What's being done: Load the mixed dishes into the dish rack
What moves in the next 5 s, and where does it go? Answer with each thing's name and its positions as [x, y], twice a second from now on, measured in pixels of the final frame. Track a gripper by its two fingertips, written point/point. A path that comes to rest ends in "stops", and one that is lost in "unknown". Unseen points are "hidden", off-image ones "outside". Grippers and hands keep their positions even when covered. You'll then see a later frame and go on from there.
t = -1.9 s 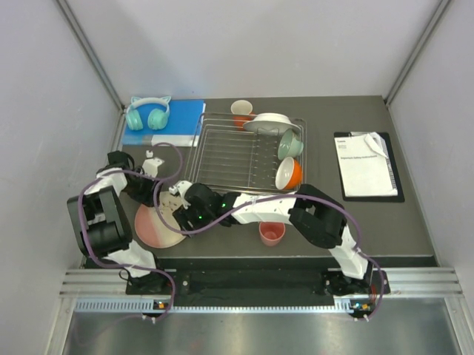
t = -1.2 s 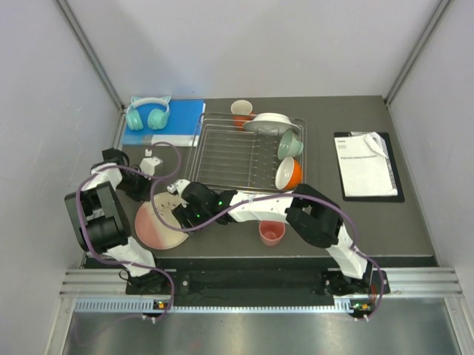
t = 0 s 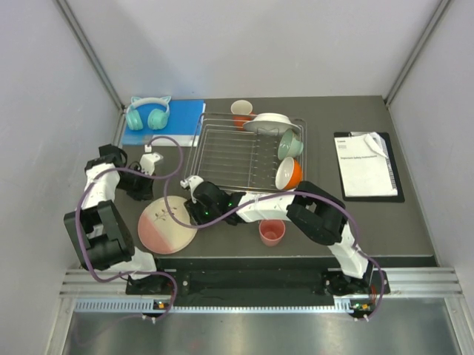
pink and cream plate: [168, 225] [168, 233] [171, 241] [172, 240] [171, 238] [170, 237] [169, 237] [169, 236] [173, 234] stops
robot's left gripper: [154, 198]/[154, 198] [153, 202]/[158, 205] [152, 203]/[157, 206] [156, 203]/[161, 206] [160, 192]/[164, 196] [160, 194]/[167, 203] [151, 180]/[159, 190] [156, 189]/[164, 201] [161, 197]/[168, 208] [160, 197]/[167, 207] [159, 209]/[165, 217]
robot's right gripper: [192, 223]/[198, 218] [194, 220]/[194, 220] [195, 220]/[195, 220] [197, 218]/[197, 218] [192, 214]/[192, 214] [186, 211]/[186, 211] [187, 211]/[187, 211] [187, 209]/[187, 209] [187, 201]/[187, 201] [188, 201]/[190, 199] [197, 216]/[202, 210]

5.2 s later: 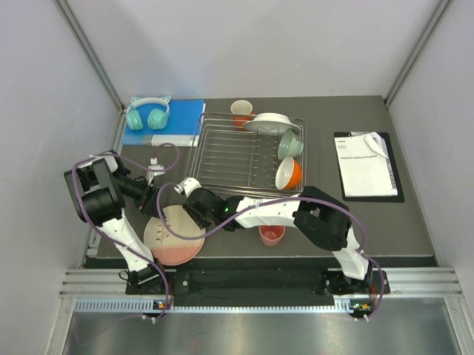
pink and cream plate: [174, 235] [185, 240] [181, 235] [174, 228] [174, 227] [175, 223] [176, 220] [178, 219] [185, 214] [199, 199] [229, 157]
robot's left gripper: [160, 211]/[165, 218] [164, 225]/[166, 226] [162, 221]/[162, 221] [161, 203]/[161, 203] [163, 199]/[164, 199] [165, 195]/[165, 195] [170, 189]/[170, 190] [176, 188]/[176, 188] [178, 185]/[179, 190] [149, 155]/[162, 166] [165, 156]/[182, 160]
robot's right gripper: [196, 218]/[202, 213] [196, 224]/[200, 220] [204, 220]/[214, 211] [207, 219]/[217, 210] [198, 221]/[207, 213] [194, 220]/[203, 213] [195, 220]/[199, 216] [186, 220]/[190, 216] [189, 219]/[190, 218] [205, 198]/[206, 196] [239, 158]/[240, 155]

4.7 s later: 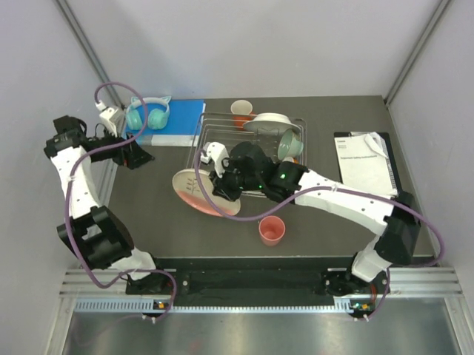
pink and cream plate: [206, 193] [240, 141] hidden hidden [268, 158] hidden hidden hidden hidden hidden hidden
wire dish rack: [247, 155] [247, 155] [249, 156] [252, 158] [255, 162] stops
robot's left gripper: [141, 149]/[156, 157] [169, 151]/[187, 155] [182, 161]/[199, 165] [193, 177]/[204, 183] [192, 186]/[203, 192] stops
robot's right gripper: [214, 191]/[215, 189] [252, 147]/[254, 145] [265, 150]/[267, 147] [271, 166]/[272, 163] [275, 162]/[275, 159] [271, 167]/[271, 165] [265, 166]/[265, 164] [270, 164]/[270, 162] [270, 166]/[269, 164] [269, 166]/[269, 159] [272, 175]/[273, 158]

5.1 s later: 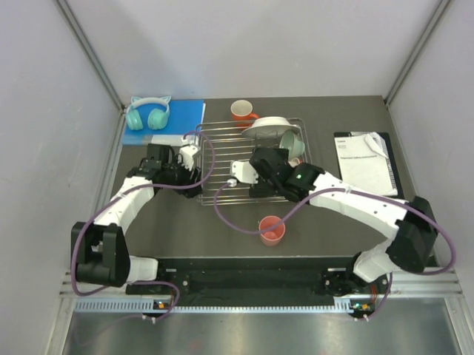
pink and cream plate: hidden [267, 166] [267, 166] [267, 172] [268, 179] [270, 185] stops
wire dish rack: [255, 162] [255, 162] [255, 162] [254, 169] [255, 175] [258, 179] stops
white deep dish: [271, 128] [271, 128] [271, 128] [271, 134] [272, 139] [277, 145] stops
green bowl: [292, 146] [292, 146] [292, 146] hidden hidden hidden hidden [301, 168] stops
orange and white bowl: [295, 175] [295, 175] [295, 175] [296, 181] [298, 188] [302, 195] [304, 199] stops
robot's left gripper: [192, 184]/[203, 191] [192, 165]/[206, 172] [197, 155]/[205, 158] [197, 163]/[205, 165] [201, 170]/[208, 173] [201, 178]/[216, 187] [197, 129]/[216, 137] [213, 101]/[233, 108] [214, 104]/[234, 110] [222, 106]/[241, 110] [223, 97]/[243, 100]
robot's right gripper: [273, 181]/[275, 154] [269, 186]/[280, 156] [280, 164]/[308, 139] [275, 158]/[303, 136] [274, 158]/[303, 138] [272, 158]/[299, 138] [270, 159]/[296, 142] [277, 148]/[307, 137] [279, 147]/[310, 138] [275, 152]/[304, 142] [275, 153]/[304, 144]

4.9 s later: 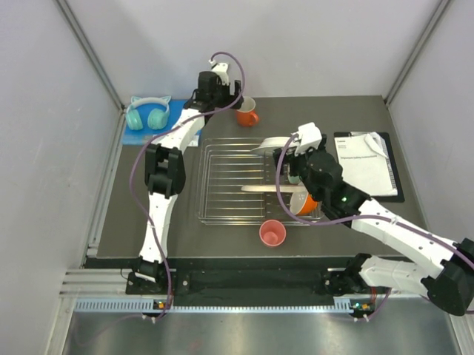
orange mug: [246, 112] [246, 115] [244, 117] [235, 117] [212, 85] [212, 103] [213, 122] [215, 124] [215, 127] [210, 127] [210, 139]
robot's left gripper: [223, 96]/[242, 99] [225, 109]/[243, 114] [235, 113]/[238, 114] [225, 117]/[228, 117] [205, 85]/[208, 84] [211, 97]/[212, 98] [212, 116]/[214, 116] [214, 117]/[215, 117] [215, 121]/[216, 121] [209, 117]/[211, 119] [207, 136]/[211, 139]
robot's right gripper: [275, 153]/[303, 144] [282, 150]/[311, 142] [284, 150]/[314, 143] [286, 149]/[315, 142] [277, 148]/[303, 141] [248, 157]/[250, 149] [232, 166]/[226, 156] [205, 161]/[204, 155] [206, 148]/[202, 145] [200, 147]/[199, 147] [203, 160]/[203, 160]

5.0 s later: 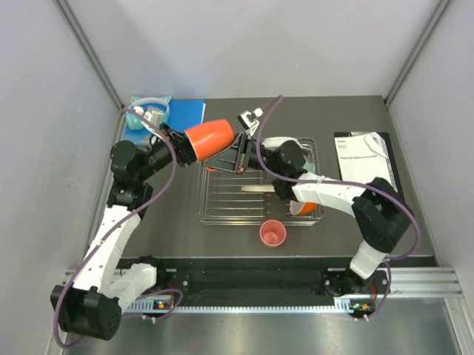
orange mug: [210, 140] [219, 133] [230, 118] [213, 137] hidden hidden hidden hidden hidden [219, 160] [219, 160]
robot's left gripper: [207, 138]/[212, 141] [193, 141]/[210, 149] [160, 132]/[184, 133] [137, 152]/[156, 141] [133, 153]/[154, 143] [134, 154]/[155, 145] [132, 153]/[154, 144] [134, 154]/[155, 145] [134, 151]/[155, 144] [133, 152]/[156, 149] [140, 156]/[160, 154]
robot's right gripper: [204, 160]/[203, 160] [214, 153]/[215, 152] [236, 130]/[238, 130] [218, 156]/[220, 155] [222, 156]/[224, 155] [222, 164]/[224, 163] [227, 173]/[229, 172] [222, 175]/[228, 172] [217, 181]/[238, 170] [211, 159]/[238, 144] [244, 239]/[265, 221]

